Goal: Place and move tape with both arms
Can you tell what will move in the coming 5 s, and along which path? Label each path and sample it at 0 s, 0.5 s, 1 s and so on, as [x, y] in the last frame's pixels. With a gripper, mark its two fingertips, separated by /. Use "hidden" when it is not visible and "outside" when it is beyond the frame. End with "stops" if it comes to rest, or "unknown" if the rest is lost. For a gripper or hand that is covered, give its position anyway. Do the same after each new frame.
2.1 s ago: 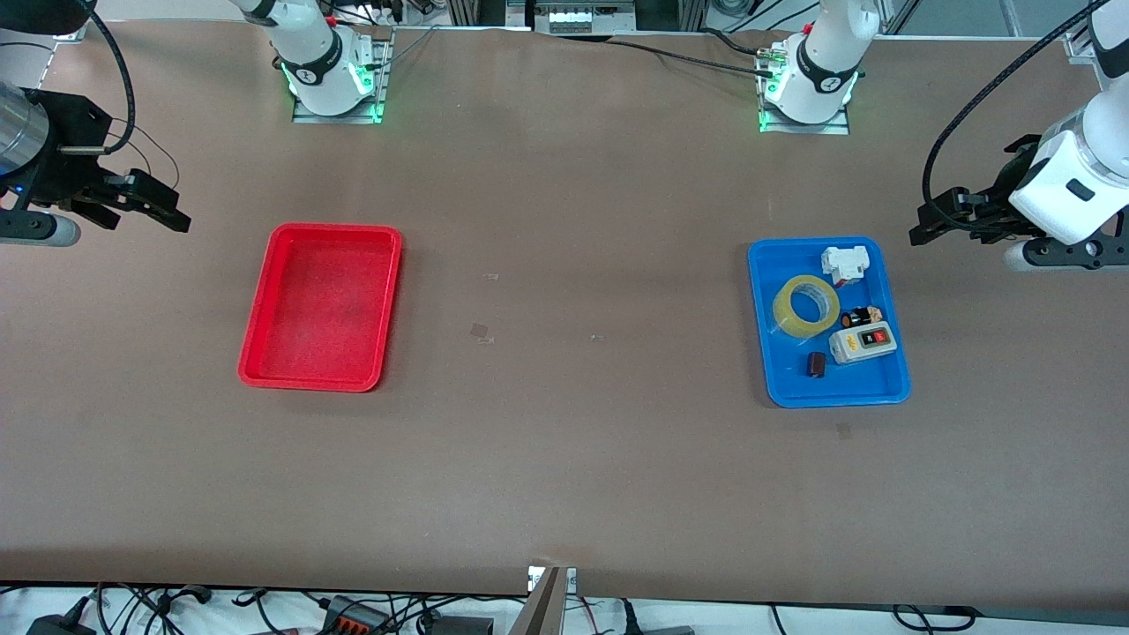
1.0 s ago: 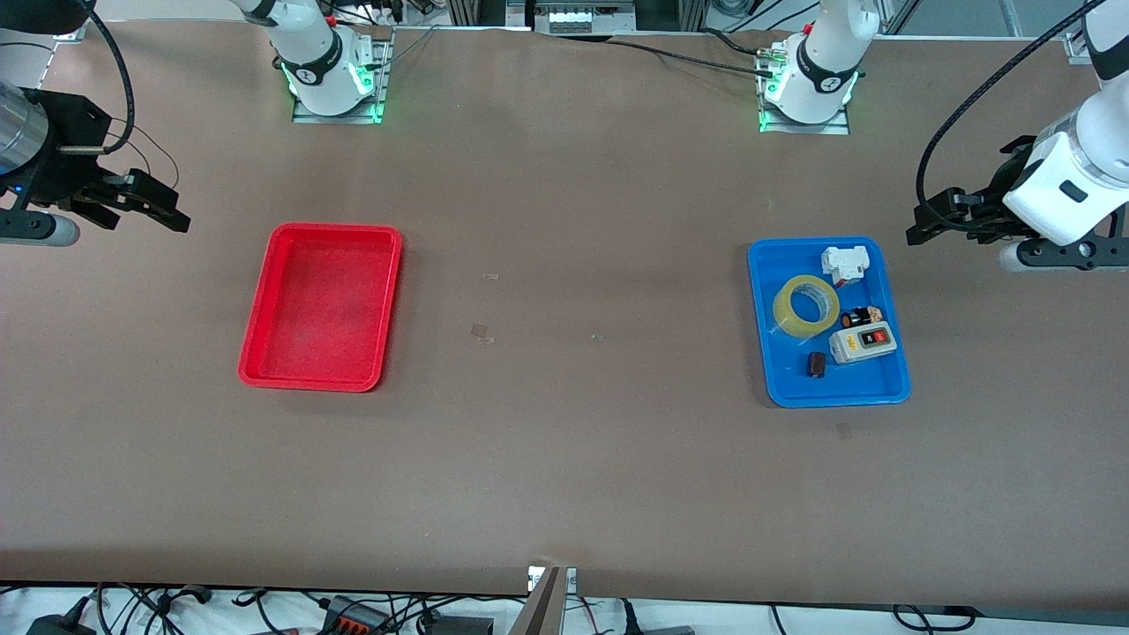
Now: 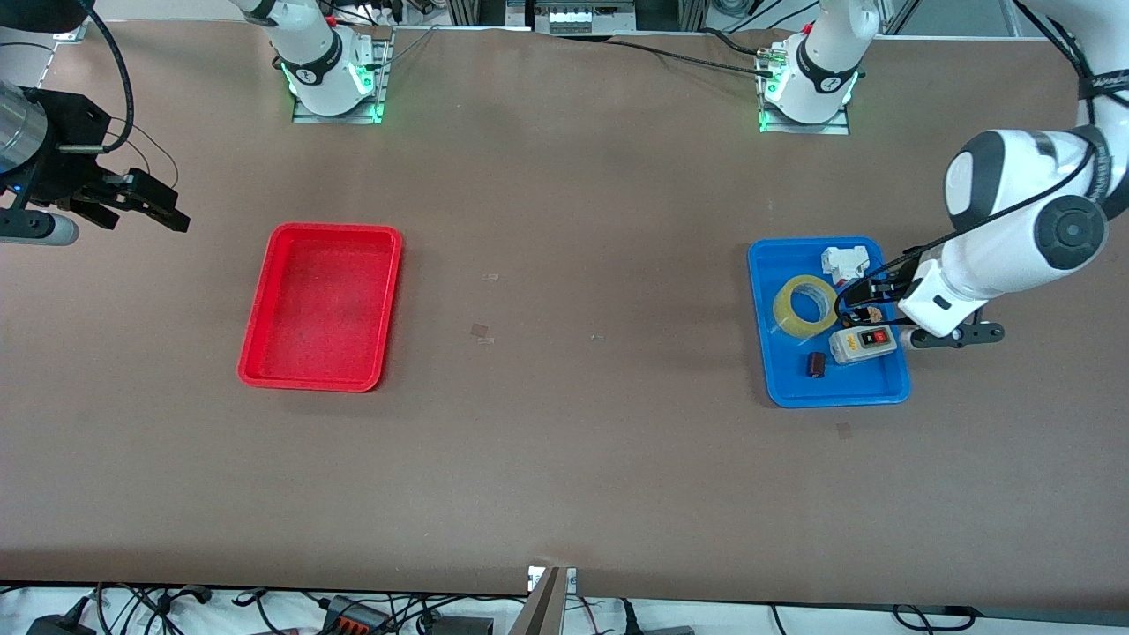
yellow tape roll: [806, 307] [806, 307] [806, 307] [806, 307] [806, 307] [805, 305] [803, 300] [688, 284] [594, 281] [574, 290] [553, 298]
robot's left gripper: [851, 301]/[904, 296] [825, 298]/[872, 293] [813, 298]/[858, 293] [805, 302]/[848, 297] [808, 303]/[834, 300] [816, 304]/[828, 303] [820, 301]/[833, 299] [705, 281]/[718, 279] [608, 277]/[620, 273] [570, 296]/[581, 292] [561, 299]/[572, 295]

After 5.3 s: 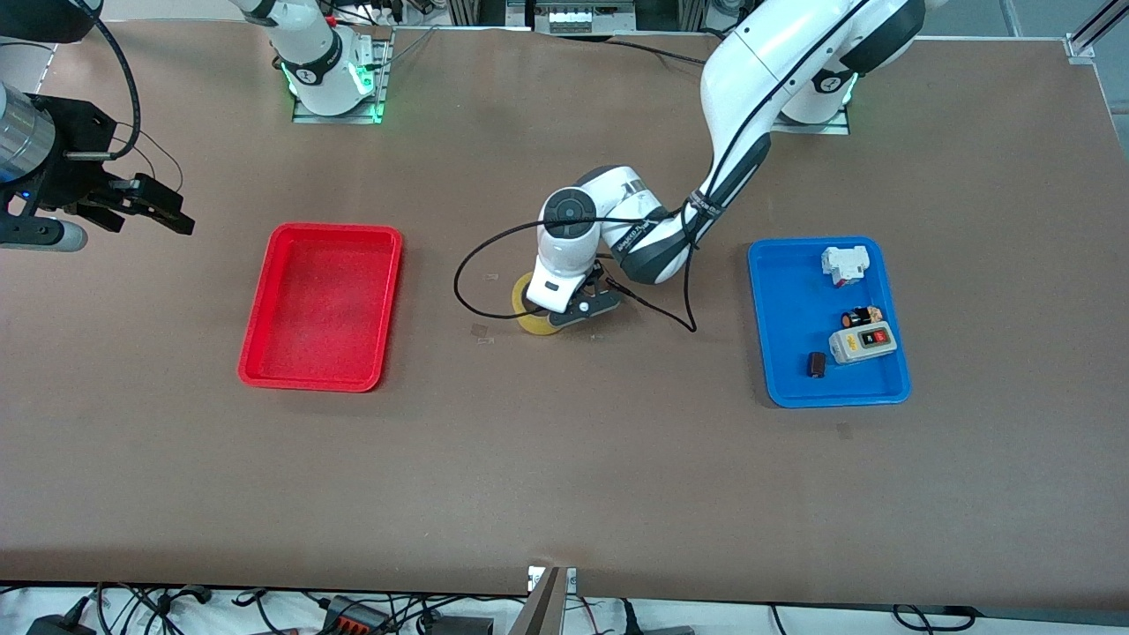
yellow tape roll: [542, 303] [542, 303] [542, 303] [542, 303] [542, 303] [542, 303] [542, 303] [542, 303] [536, 309] [451, 304] [360, 280]
robot's left gripper: [557, 296]/[568, 292] [540, 298]/[575, 285] [570, 317]/[615, 301] [642, 328]/[693, 308] [732, 328]/[786, 307] [773, 336]/[830, 317] [894, 301]/[958, 292] [928, 245]/[998, 242] [908, 246]/[976, 246] [904, 245]/[972, 247] [898, 244]/[966, 247]
robot's right gripper: [111, 220]/[180, 225] [120, 221]/[188, 224] [198, 241]/[264, 243] [350, 276]/[409, 277] [444, 285]/[495, 284] [485, 299]/[531, 298] [495, 302]/[539, 300] [501, 303]/[534, 302] [512, 308]/[523, 308] [427, 305]/[438, 307] [326, 276]/[338, 277]

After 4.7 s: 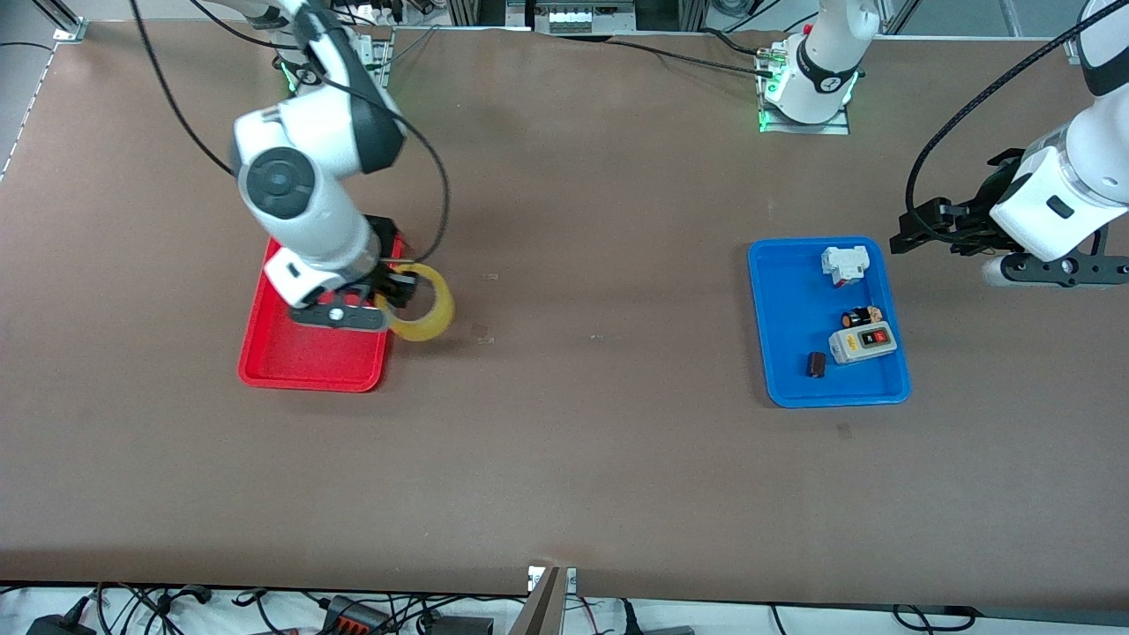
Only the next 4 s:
yellow tape roll: [415, 302] [344, 280] [320, 290] [327, 302] stops
robot's right gripper: [380, 298]/[392, 299] [309, 275]/[320, 275] [293, 289]/[303, 289] [299, 301]/[309, 302] [290, 301]/[316, 302] [252, 313]/[299, 315] [183, 304]/[238, 308] [92, 248]/[160, 254] [59, 192]/[132, 198]

